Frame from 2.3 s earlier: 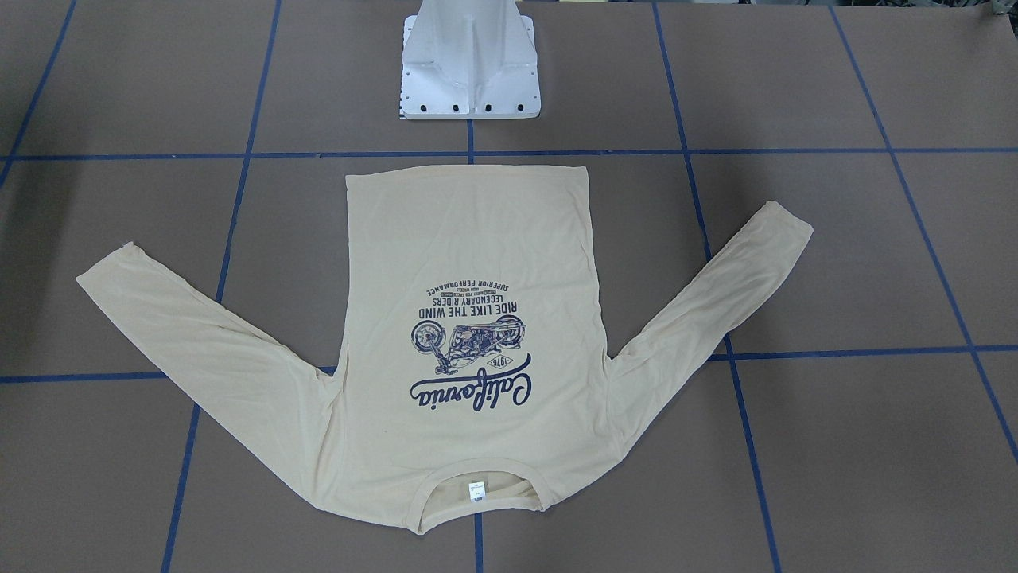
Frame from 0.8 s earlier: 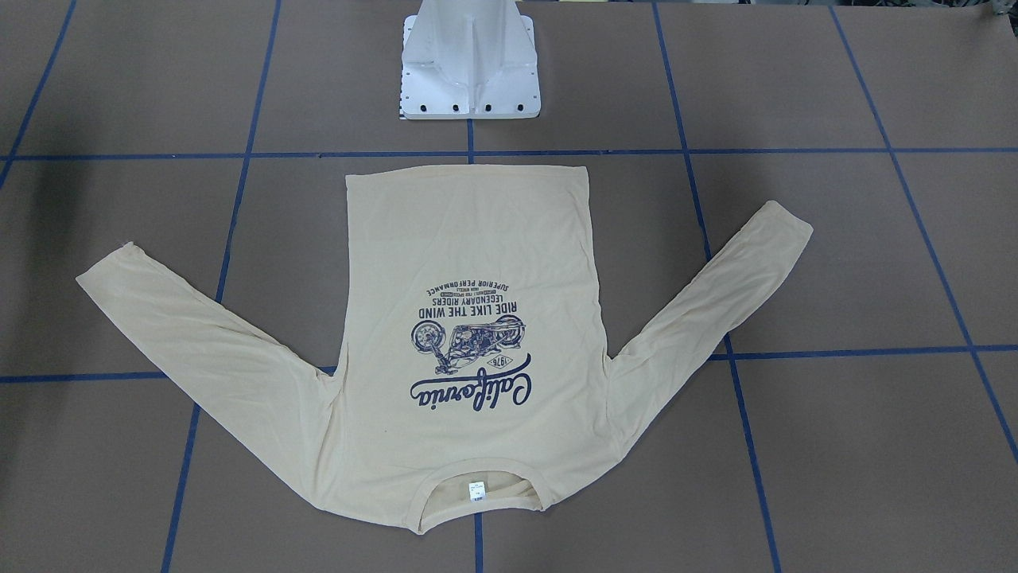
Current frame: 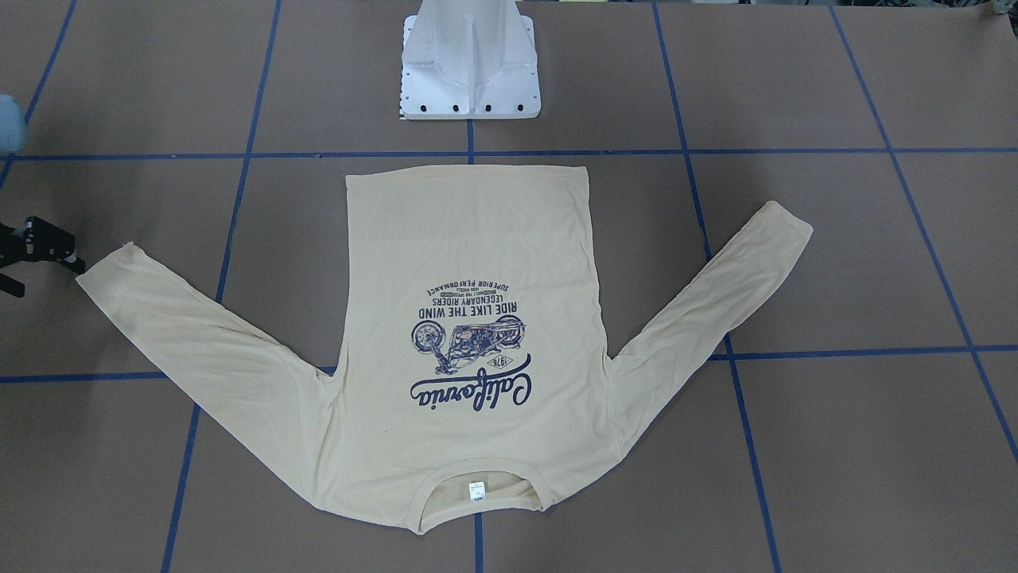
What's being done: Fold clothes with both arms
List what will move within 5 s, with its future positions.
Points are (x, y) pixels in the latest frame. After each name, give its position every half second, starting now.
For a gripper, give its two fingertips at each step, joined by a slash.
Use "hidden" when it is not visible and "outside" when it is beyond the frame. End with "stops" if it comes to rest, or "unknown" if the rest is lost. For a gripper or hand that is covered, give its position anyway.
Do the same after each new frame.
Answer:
robot's right gripper: (81, 270)/(25, 292) (104, 270)/(50, 290) (112, 268)/(65, 284) (111, 266)/(70, 279) (113, 269)/(85, 280) (113, 264)/(89, 273) (105, 260)/(92, 264) (104, 263)/(80, 269) (108, 269)/(78, 277) (109, 272)/(76, 280) (109, 273)/(69, 282)

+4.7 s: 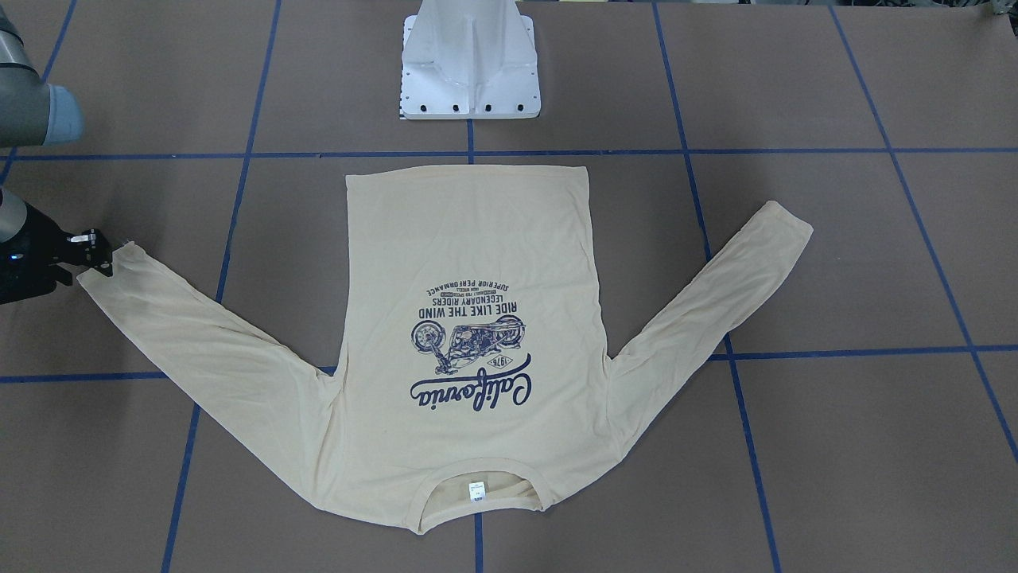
robot's right gripper: (109, 272)/(73, 281) (110, 274)/(70, 283) (112, 276)/(75, 285) (105, 284)/(92, 287) (97, 285)/(95, 286) (109, 280)/(64, 289) (109, 279)/(61, 288) (108, 279)/(66, 287) stops

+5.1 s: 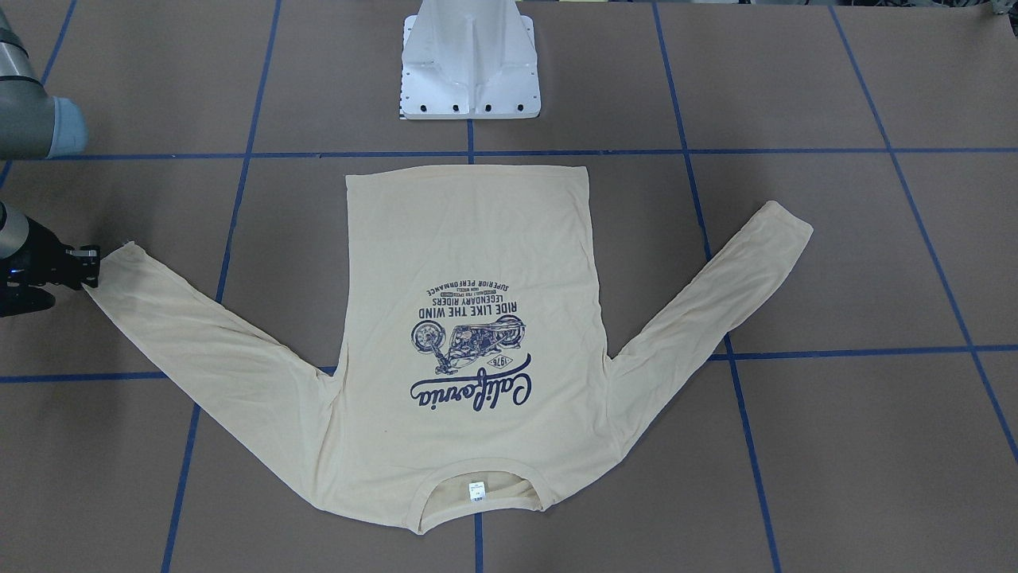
cream long-sleeve printed shirt: (458, 350) (459, 350) (460, 350) (466, 352) (477, 353) (488, 353) (492, 353) stops
robot's left gripper: outside outside outside outside outside outside outside outside outside outside outside/(1010, 254)
robot's right gripper: (100, 282)/(75, 286) (92, 285)/(91, 285) (112, 280)/(112, 280) (164, 284)/(164, 284) (250, 290)/(250, 290) (369, 324)/(369, 324) (477, 383)/(476, 383) (521, 397)/(521, 397) (563, 403)/(541, 407) (597, 398)/(530, 408) (521, 359)/(450, 365)

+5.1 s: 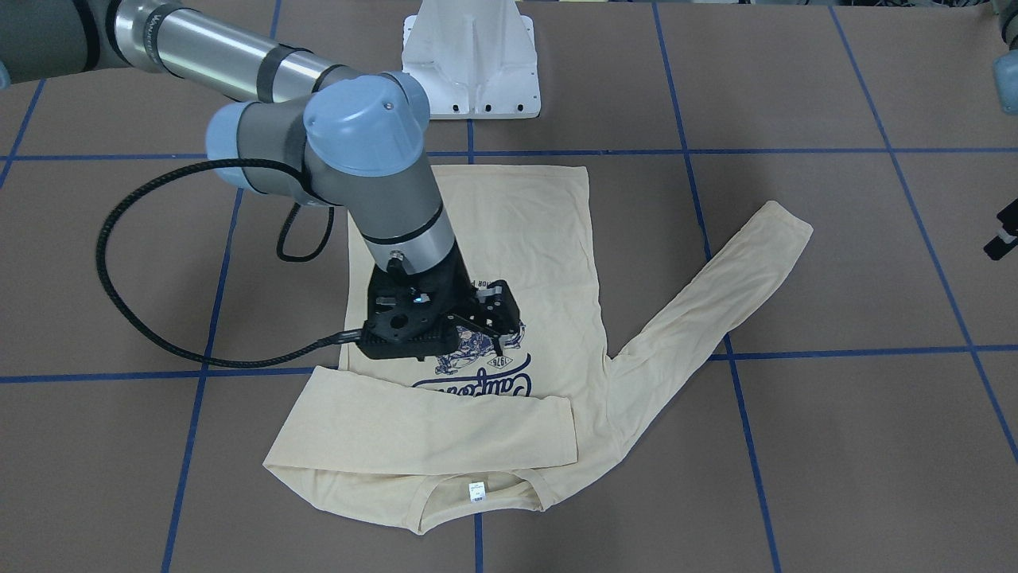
robot's left gripper: outside/(993, 255) (926, 239)/(881, 238) (849, 225)/(807, 231) (832, 228)/(791, 237) (822, 222)/(780, 230) (814, 221)/(774, 228) (805, 226)/(781, 231) (793, 223)/(785, 225) (786, 213)/(785, 213) (761, 199)/(761, 199) (698, 226)/(697, 225)
robot's right gripper: (502, 353)/(430, 358) (351, 309)/(278, 310) (276, 270)/(204, 274) (270, 259)/(199, 264) (270, 259)/(199, 263) (270, 259)/(199, 263) (270, 259)/(199, 263) (269, 259)/(198, 263) (263, 261)/(193, 264) (244, 255)/(174, 258) (191, 248)/(120, 251)

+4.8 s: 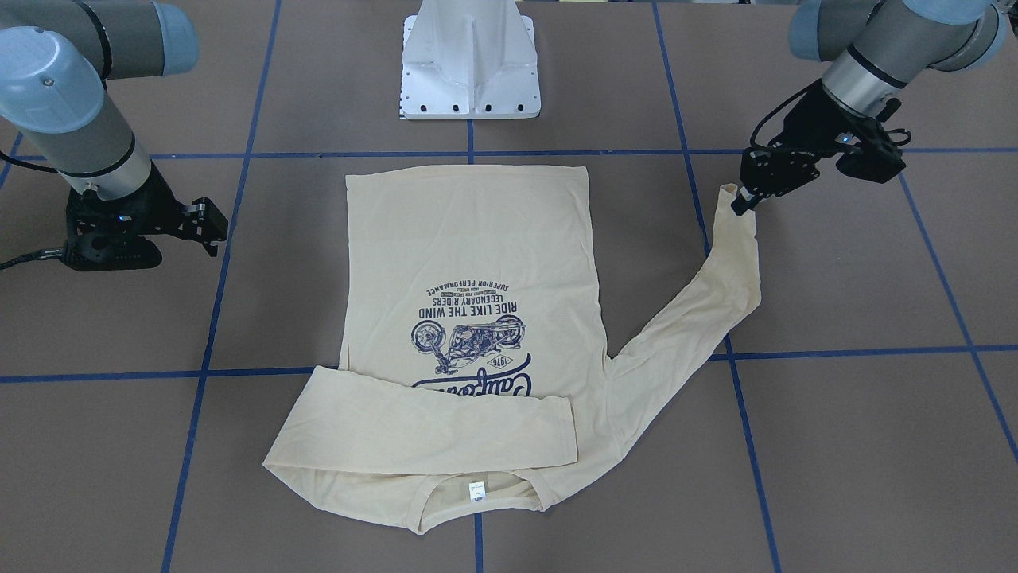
cream long-sleeve printed shirt: (490, 353) (481, 356) (473, 359) stops
robot's left gripper: (737, 212)/(736, 212) (624, 234)/(624, 234) (498, 269)/(498, 269) (451, 326)/(450, 326) (414, 352)/(414, 352) (393, 341)/(392, 341) (378, 341)/(376, 341) (374, 331)/(333, 323) (421, 315)/(369, 304) (513, 269)/(466, 261) (567, 211)/(518, 200)
robot's right gripper: (215, 252)/(145, 255) (167, 244)/(96, 247) (159, 246)/(88, 247) (160, 248)/(88, 249) (160, 252)/(90, 253) (164, 254)/(94, 255) (168, 255)/(97, 256) (179, 258)/(109, 260) (209, 261)/(143, 263) (288, 234)/(231, 236) (351, 203)/(300, 204)

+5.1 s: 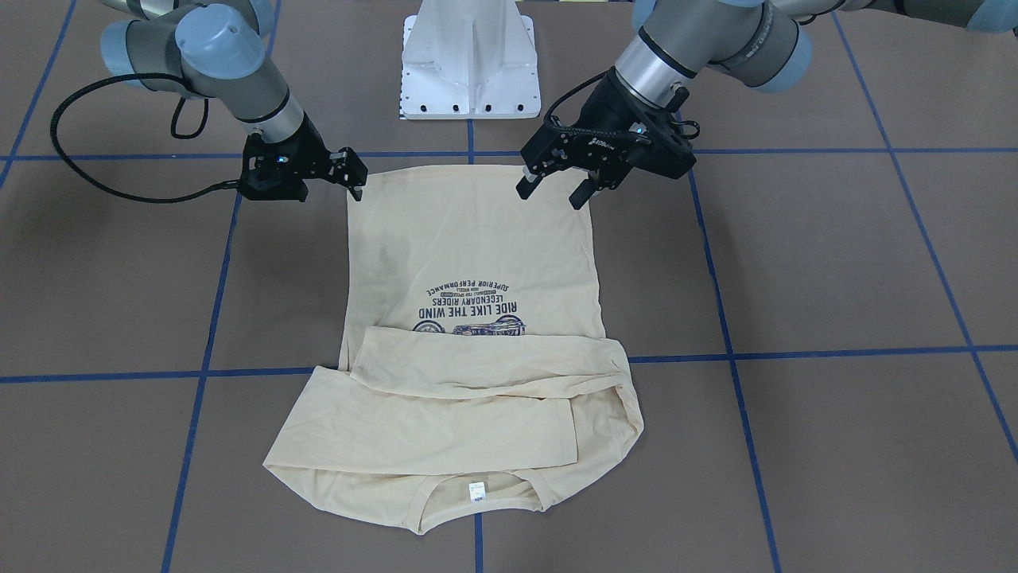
robot's left gripper: (570, 207)/(521, 197) (573, 199)/(524, 187) (573, 198)/(524, 186) (573, 199)/(525, 186) (575, 200)/(526, 187) (576, 201)/(527, 189) (586, 202)/(539, 192) (617, 196)/(573, 197) (618, 177)/(577, 182) (610, 169)/(573, 175) (591, 164)/(556, 170)
robot's right gripper: (357, 199)/(306, 200) (377, 179)/(328, 181) (375, 179)/(330, 180) (369, 182)/(337, 183) (368, 181)/(342, 181) (364, 180)/(358, 180) (370, 171)/(369, 171) stops

